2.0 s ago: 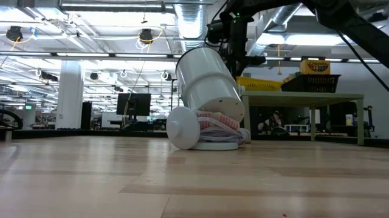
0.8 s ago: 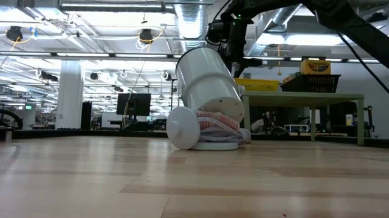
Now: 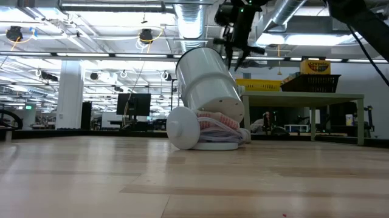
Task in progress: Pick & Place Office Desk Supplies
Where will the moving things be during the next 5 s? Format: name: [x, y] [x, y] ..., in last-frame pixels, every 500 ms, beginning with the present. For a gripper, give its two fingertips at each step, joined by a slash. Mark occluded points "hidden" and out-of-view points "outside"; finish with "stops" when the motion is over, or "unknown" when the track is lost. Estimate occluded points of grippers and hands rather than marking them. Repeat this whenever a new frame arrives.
robot's left gripper: outside outside outside [153, 68]/[153, 68] [178, 101]/[178, 101] [187, 102]/[187, 102] [188, 100]/[188, 100] stops
robot's right gripper: [230, 71]/[235, 72] [224, 18]/[229, 22] outside outside outside [289, 29]/[296, 31] [271, 69]/[278, 70] [258, 90]/[264, 91] [242, 92]/[248, 94] [239, 89]/[246, 91] [271, 89]/[279, 91]

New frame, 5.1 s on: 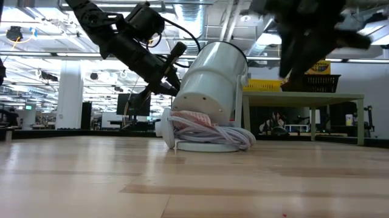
robot's left gripper: [189, 99]/[189, 99] [181, 99]/[190, 91] [192, 121]/[200, 114] [194, 128]/[202, 121] [195, 130]/[203, 123] [182, 125]/[188, 121] [157, 107]/[164, 103] [159, 110]/[171, 104] [175, 125]/[186, 118] [176, 132]/[183, 128] [172, 123]/[172, 123]
robot's right gripper: [279, 81]/[287, 83] outside/[322, 7] outside outside outside outside outside outside outside outside outside

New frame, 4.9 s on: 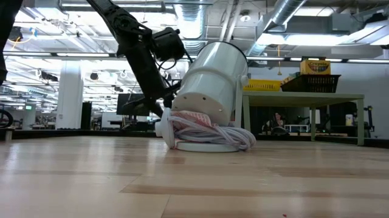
red plastic basket: [195, 130] [189, 95] [182, 60] [191, 45] [209, 43] [216, 40] [205, 35] [203, 30] [205, 28] [206, 27] [208, 25]
robot's left gripper: [172, 127]/[173, 126] [167, 95]/[167, 95] [158, 69]/[158, 69] [171, 53]/[171, 53] [198, 56]/[198, 56] [195, 50]/[195, 50] [178, 42]/[178, 42] [179, 43]/[179, 43] [182, 39]/[182, 39] stops
robot's right gripper: outside outside outside outside outside outside outside outside outside [215, 2]/[215, 6] [216, 14]/[216, 17]

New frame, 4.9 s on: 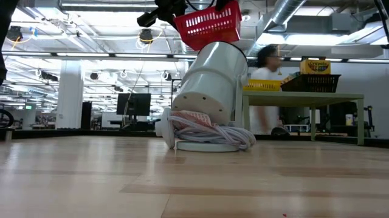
red plastic basket: [208, 25] [208, 25] [210, 25] [223, 20] [247, 28] [269, 60] [271, 68] [274, 76] [275, 78] stops
robot's left gripper: [185, 37]/[185, 37] [183, 38]/[183, 38] [184, 32]/[184, 32] [176, 21]/[182, 16] outside outside outside outside outside outside outside
robot's right gripper: [216, 11]/[217, 15] [218, 17]/[218, 19] [222, 20]/[222, 20] [229, 20]/[229, 20] [269, 13]/[269, 13] [286, 56]/[286, 56] [287, 60]/[287, 60] [293, 75]/[293, 75] [291, 72]/[290, 73] [291, 73]/[290, 73] [288, 70]/[287, 70]

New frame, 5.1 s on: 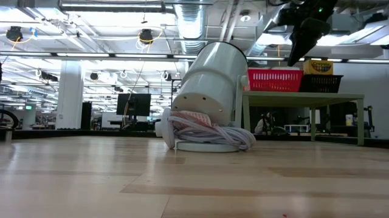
robot's left gripper: outside outside outside [101, 46]/[99, 38] [102, 63]/[100, 57] [103, 83]/[101, 79] [102, 93]/[100, 90] stops
robot's right gripper: [289, 66]/[288, 66] outside outside outside outside outside outside [279, 9]/[277, 14] [306, 30]/[303, 34] [312, 42]/[308, 46] [312, 45]/[309, 50]

